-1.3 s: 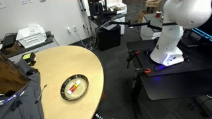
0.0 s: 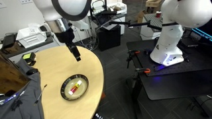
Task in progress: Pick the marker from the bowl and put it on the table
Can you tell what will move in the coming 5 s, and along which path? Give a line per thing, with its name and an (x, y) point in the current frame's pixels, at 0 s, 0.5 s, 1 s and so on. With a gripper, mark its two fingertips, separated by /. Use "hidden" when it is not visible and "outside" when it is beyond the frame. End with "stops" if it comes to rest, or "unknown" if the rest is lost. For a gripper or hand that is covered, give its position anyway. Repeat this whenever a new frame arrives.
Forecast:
colorful marker with white ends: (75, 87) (75, 87) (75, 87) (75, 87) (75, 87) (75, 87) (74, 85) (72, 79) (71, 72) (83, 65) (88, 64)
gripper: (73, 53)/(79, 60) (69, 59)/(79, 65) (69, 60)/(79, 67) (67, 76)/(77, 81) (68, 82)/(77, 86) (70, 86)/(79, 89) (75, 87)/(79, 89) (69, 85)/(72, 86) (71, 71)/(74, 72) (83, 64)/(86, 64) (89, 64)/(92, 64)

